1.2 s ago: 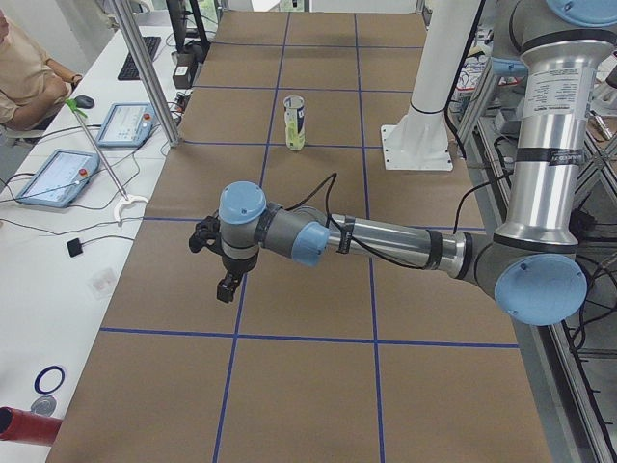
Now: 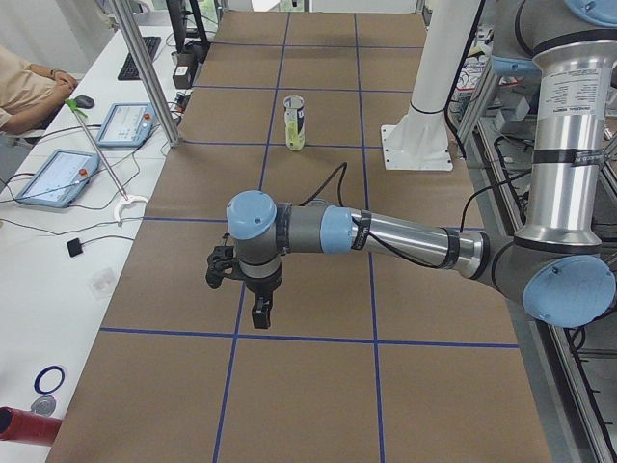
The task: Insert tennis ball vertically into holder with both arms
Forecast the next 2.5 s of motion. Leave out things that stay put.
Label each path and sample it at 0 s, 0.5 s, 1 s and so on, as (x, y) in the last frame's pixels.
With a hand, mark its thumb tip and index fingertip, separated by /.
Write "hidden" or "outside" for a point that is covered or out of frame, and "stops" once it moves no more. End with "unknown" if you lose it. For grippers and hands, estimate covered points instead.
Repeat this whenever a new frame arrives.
human hand on the left: (66, 80)/(73, 83) (61, 79)/(69, 80) (52, 77)/(61, 76) (35, 71)/(43, 68) (34, 68)/(43, 64) (34, 65)/(42, 60)
human hand on the right: (66, 79)/(74, 80) (63, 78)/(72, 81) (57, 76)/(66, 81) (44, 72)/(52, 81) (44, 67)/(52, 76) (43, 63)/(51, 71)

